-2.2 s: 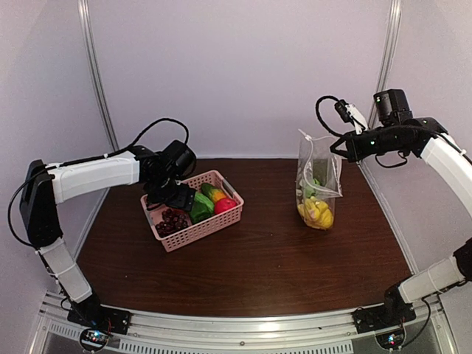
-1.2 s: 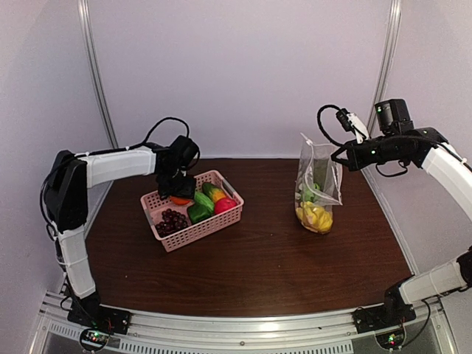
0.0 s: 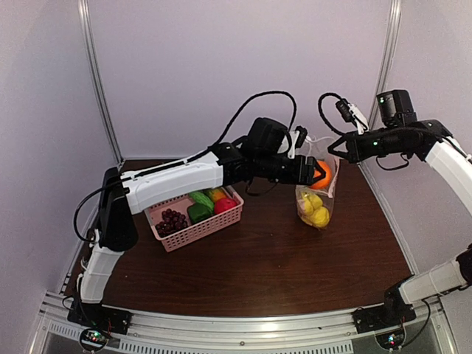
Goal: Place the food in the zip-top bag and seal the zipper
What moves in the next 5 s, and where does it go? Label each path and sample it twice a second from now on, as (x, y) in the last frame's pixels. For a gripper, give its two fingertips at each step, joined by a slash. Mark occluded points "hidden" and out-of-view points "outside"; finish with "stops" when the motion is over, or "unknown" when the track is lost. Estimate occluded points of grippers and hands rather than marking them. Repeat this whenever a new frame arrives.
clear zip-top bag: (316, 183) (312, 193) (308, 190) (312, 185) (316, 183) (306, 185) (309, 184) (338, 185) (334, 186) (329, 188) (323, 188)
orange: (318, 174) (311, 176) (312, 179) (315, 178) (320, 177) (314, 178) (323, 185) (344, 193) (341, 197) (337, 201) (331, 201)
green bell pepper: (199, 214) (199, 214) (199, 214) (199, 214) (199, 214) (199, 214) (199, 213) (199, 212) (205, 191) (212, 170) (261, 172)
robot's left gripper: (306, 175)/(323, 175) (306, 161)/(330, 164) (281, 152)/(305, 155) (284, 177)/(296, 178) (298, 174)/(306, 174) (300, 169)/(300, 169) (282, 159)/(299, 159) (181, 199)/(203, 202) (194, 217)/(212, 218) (193, 178)/(213, 178) (306, 165)/(319, 169)
robot's right gripper: (329, 150)/(329, 150) (326, 152)/(326, 152) (324, 151)/(324, 151) (324, 149)/(324, 149) (326, 148)/(326, 148) (336, 147)/(336, 147) (344, 140)/(344, 140) (342, 150)/(343, 150) (340, 153)/(340, 153) (338, 155)/(338, 155) (329, 151)/(329, 151)

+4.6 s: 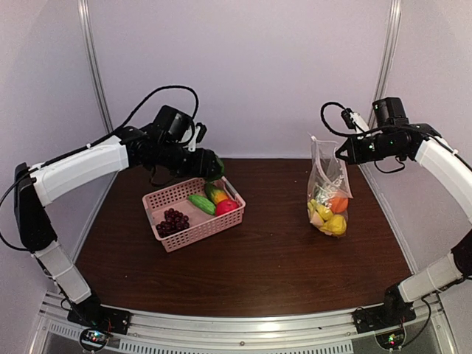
clear zip-top bag: (328, 188) (322, 188) (315, 187) (307, 195) (306, 189) (307, 185) (307, 183) (308, 183) (311, 184) (313, 185) (315, 186)
orange: (337, 202) (331, 201) (326, 199) (320, 213) (314, 204) (316, 202) (317, 202) stops
green bell pepper: (212, 167) (269, 173) (312, 173) (304, 169) (304, 175) (312, 189) (329, 265) (337, 304) (336, 299) (337, 295) (336, 295)
robot's left gripper: (202, 172)/(221, 172) (311, 166)/(325, 169) (301, 181)/(316, 174) (304, 164)/(322, 154) (306, 154)/(328, 149) (268, 177)/(294, 181) (277, 230)/(299, 241) (332, 267)/(345, 294) (322, 287)/(336, 313) (311, 288)/(320, 305) (327, 238)/(338, 266)
robot's right gripper: (337, 155)/(337, 155) (328, 152)/(328, 152) (326, 150)/(326, 150) (322, 150)/(322, 150) (315, 147)/(315, 147) (318, 151)/(318, 151) (315, 161)/(315, 161) (322, 155)/(322, 155) (326, 153)/(326, 153) (330, 153)/(330, 153) (331, 152)/(331, 152)

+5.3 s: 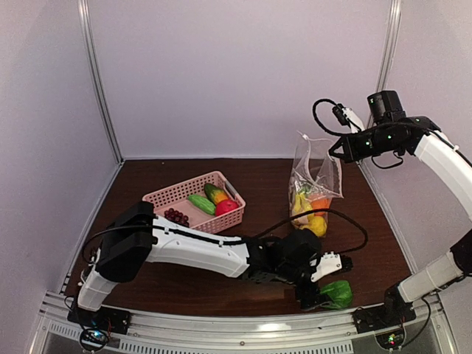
clear zip-top bag: (314, 185) (315, 185) (316, 185) (315, 187) (316, 185) (312, 187) (310, 196) (310, 193) (307, 187) (314, 187) (318, 184)
orange: (319, 204) (320, 204) (321, 204) (320, 204) (321, 200) (320, 203) (321, 216) (321, 211) (311, 202) (323, 203) (327, 201)
green bell pepper: (336, 295) (336, 295) (328, 296) (328, 177) (317, 167) (312, 168) (307, 166) (311, 167) (312, 177) (313, 180) (315, 181)
robot's left gripper: (327, 274)/(332, 304) (339, 282)/(341, 304) (327, 285)/(329, 302) (320, 138)/(339, 150) (306, 161)/(324, 165) (298, 169)/(314, 165) (303, 166)/(326, 155) (294, 143)/(318, 133) (287, 175)/(301, 171) (297, 182)/(297, 182) (313, 148)/(313, 148)
robot's right gripper: (331, 153)/(331, 153) (331, 153)/(331, 153) (332, 153)/(332, 153) (330, 153)/(330, 153) (331, 146)/(331, 146) (323, 152)/(323, 152) (322, 148)/(322, 148) (323, 145)/(323, 145) (322, 146)/(322, 146) (324, 147)/(324, 147) (332, 142)/(332, 142)

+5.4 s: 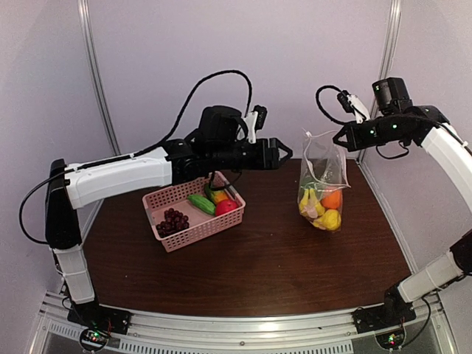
clear zip-top bag: (322, 181) (328, 186) (330, 188) (330, 188) (330, 188) (330, 188) (330, 189) (330, 189) (330, 188) (319, 187) (315, 188)
orange: (331, 198) (339, 193) (341, 191) (341, 192) (341, 192) (341, 192) (341, 192) (341, 192) (341, 192) (329, 198) (326, 200)
green bell pepper: (317, 182) (322, 185) (323, 186) (323, 186) (323, 186) (324, 186) (324, 186) (324, 186) (323, 186) (310, 189) (310, 191)
red apple: (227, 209) (228, 208) (227, 206) (226, 204) (228, 205) (230, 206) (230, 206) (232, 205) (240, 177) (302, 166) (314, 170)
robot's left gripper: (275, 156)/(293, 155) (206, 206)/(228, 207) (217, 213)/(236, 212) (203, 191)/(229, 188) (212, 204)/(232, 201) (224, 200)/(234, 198) (217, 190)/(235, 187) (224, 208)/(241, 206) (212, 180)/(228, 179) (293, 165)/(306, 164) (300, 172)/(314, 168)
robot's right gripper: (335, 141)/(335, 141) (329, 159)/(329, 159) (327, 162)/(328, 162) (327, 162)/(328, 162) (328, 163)/(328, 163) (328, 164)/(328, 164) (329, 164)/(329, 164) (330, 165)/(330, 165) (330, 164)/(330, 164) (322, 152)/(322, 152) (318, 151)/(318, 151)

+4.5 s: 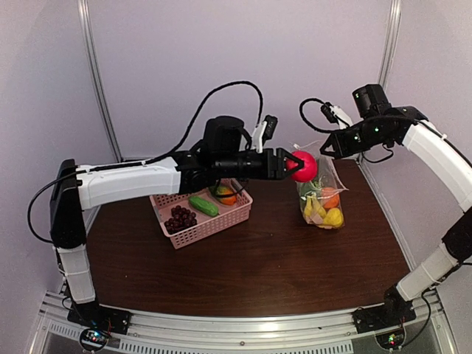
clear zip-top bag: (319, 187) (316, 187) (309, 192) (305, 190) (311, 185) (315, 186) (318, 187) (325, 191) (325, 195) stops
orange: (330, 198) (326, 200) (322, 207) (313, 207) (320, 199) (326, 201) (328, 199) (340, 195) stops
green bell pepper: (310, 189) (310, 190) (316, 195) (300, 199) (304, 192) (307, 193) (308, 193) (317, 192) stops
red apple: (302, 166) (314, 170) (305, 170) (305, 173) (309, 177) (314, 178) (315, 180) (332, 191) (337, 198) stops
robot's left gripper: (288, 165)/(301, 164) (302, 171)/(315, 167) (296, 159)/(318, 151) (280, 137)/(303, 130) (287, 176)/(300, 174) (299, 177)/(299, 177) (291, 145)/(291, 145) (271, 162)/(281, 159) (211, 187)/(230, 187) (200, 197)/(217, 194) (218, 192)/(231, 185)
robot's right gripper: (322, 152)/(322, 152) (318, 152)/(318, 152) (318, 153)/(318, 153) (322, 145)/(322, 145) (320, 148)/(320, 148) (320, 149)/(320, 149) (338, 141)/(338, 141) (336, 142)/(336, 142) (312, 173)/(312, 173) stops

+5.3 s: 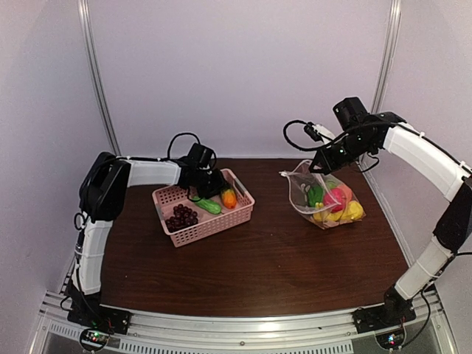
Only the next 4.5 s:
clear zip-top bag: (324, 195) (323, 196) (317, 196) (311, 197) (305, 205) (303, 212) (304, 215) (303, 215) (299, 207) (285, 210)
orange: (342, 194) (341, 194) (333, 197) (326, 200) (306, 209) (292, 218) (293, 219) (295, 219) (297, 211) (273, 222)
green bell pepper: (316, 195) (315, 195) (306, 194) (303, 195) (290, 215) (280, 232) (281, 235) (280, 233) (274, 222) (257, 233)
red apple: (335, 199) (334, 200) (325, 203) (320, 205) (314, 213) (309, 220) (311, 222) (311, 223) (307, 218) hidden
green-orange mango: (226, 195) (243, 162) (302, 172) (298, 196) (300, 224) (305, 237) (307, 240) (305, 240) (297, 230) (289, 230)
small green cucumber: (207, 204) (198, 207) hidden (197, 209) stops
robot's left gripper: (220, 193)/(229, 188) (236, 154)/(245, 149) (294, 170)/(303, 169) (287, 164)/(307, 163) (255, 124)/(273, 145) (277, 200)/(281, 222) (289, 189)/(292, 202) (288, 199)/(290, 209) (283, 192)/(283, 192) (266, 186)/(266, 186)
robot's right gripper: (311, 171)/(311, 171) (312, 170)/(312, 170) (311, 162)/(311, 162) (310, 161)/(310, 161) (313, 169)/(313, 169) (316, 171)/(316, 171) (314, 176)/(314, 176) (313, 177)/(313, 176) (318, 175)/(318, 174) (323, 168)/(325, 160)

